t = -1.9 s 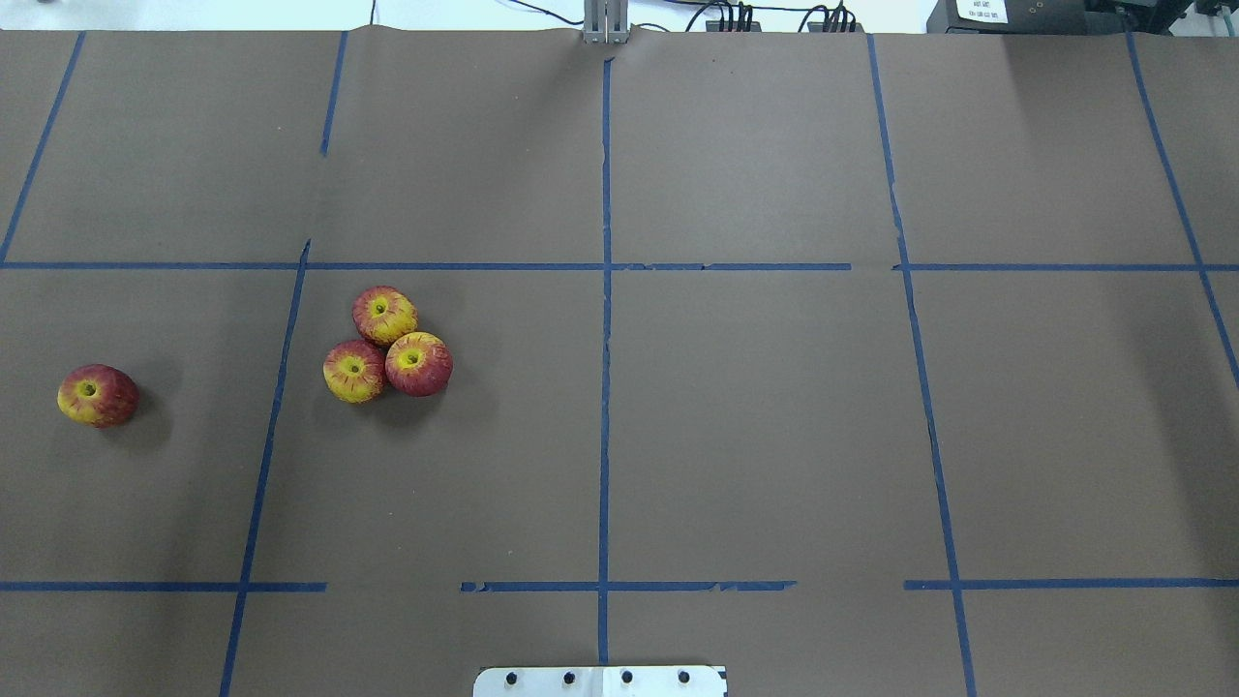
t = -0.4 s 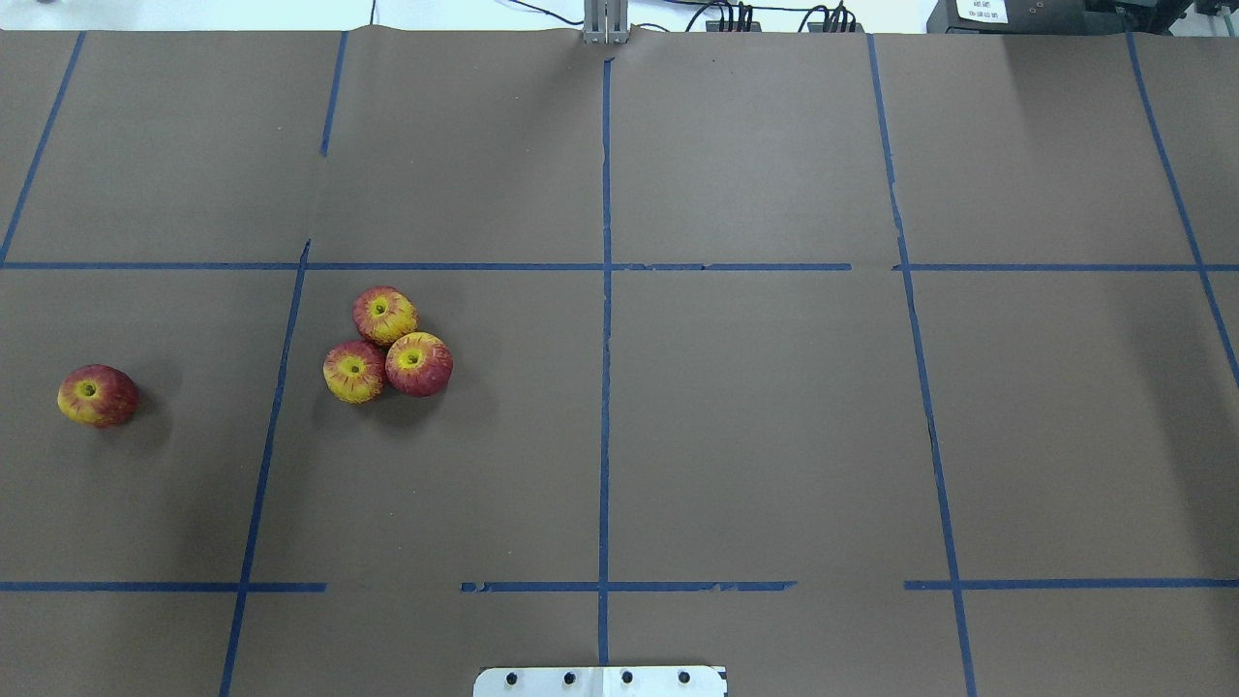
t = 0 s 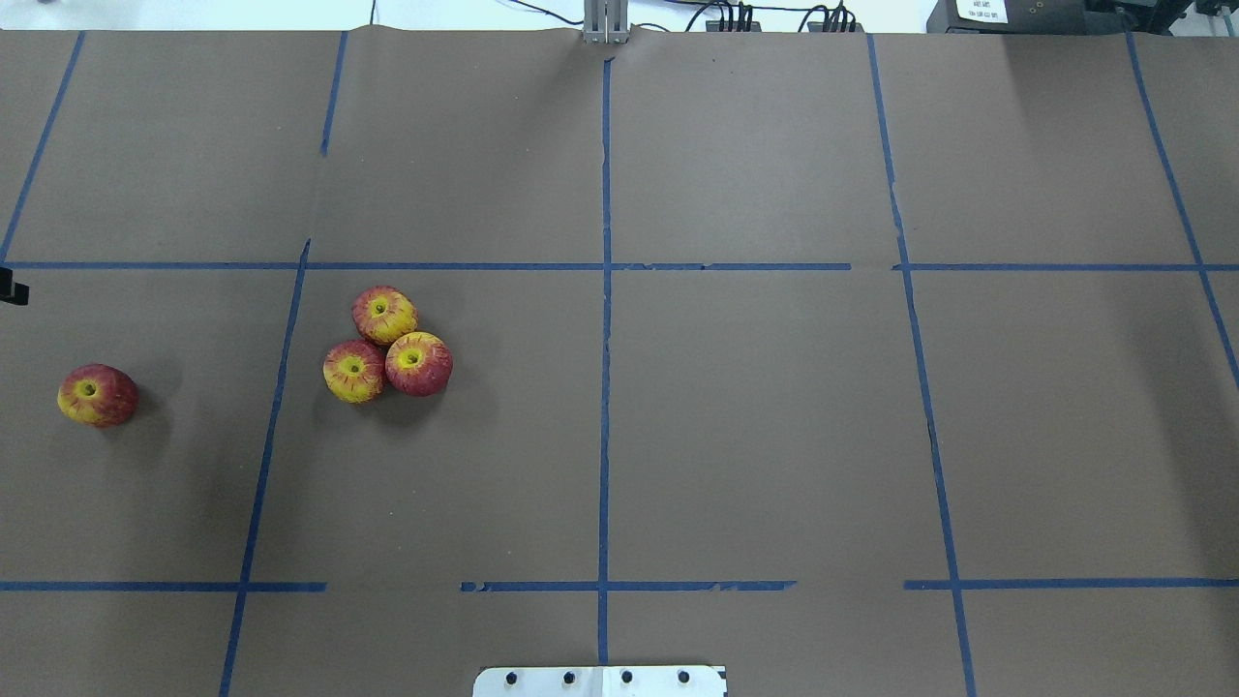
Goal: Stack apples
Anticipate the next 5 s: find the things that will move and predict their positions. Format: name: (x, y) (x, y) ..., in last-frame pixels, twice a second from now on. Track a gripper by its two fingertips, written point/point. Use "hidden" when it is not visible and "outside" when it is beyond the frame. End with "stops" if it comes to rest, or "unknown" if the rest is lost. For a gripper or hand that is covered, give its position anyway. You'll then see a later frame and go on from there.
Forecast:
red and yellow apple: (99, 395) (99, 395) (99, 395) (99, 395) (99, 395) (99, 395) (113, 379) (199, 319) (288, 287) (332, 305) (353, 325)
robot's left gripper: outside/(33, 301) (21, 340)/(97, 335) (46, 356)/(121, 354) (55, 381)/(130, 380) (58, 398)/(131, 398) (67, 404)/(132, 404) (95, 387)/(152, 387) (188, 322)/(249, 313) (287, 301)/(345, 282) (324, 332)/(380, 312) (331, 347)/(386, 327)

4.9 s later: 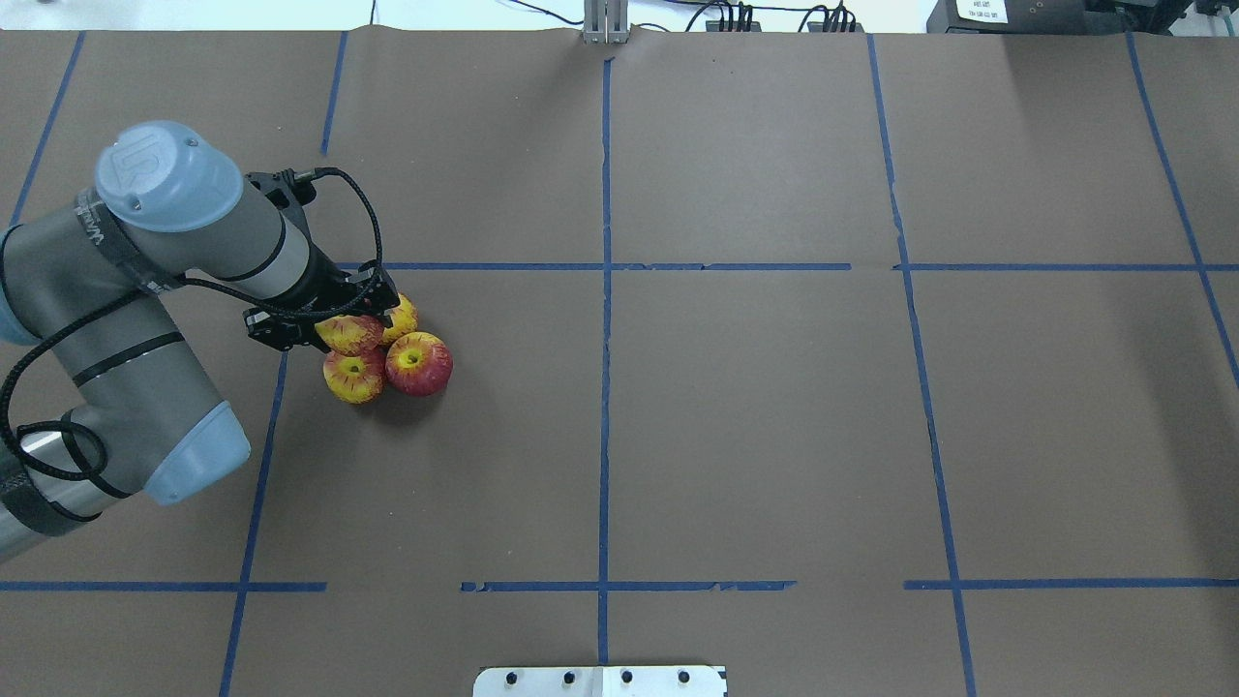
robot's left gripper: (330, 344)/(384, 324) (338, 352)/(392, 332) (345, 352)/(399, 332) (345, 351)/(399, 331) (337, 351)/(400, 327) (315, 323)/(387, 293) (221, 230)/(299, 208) outside/(14, 219) outside outside outside

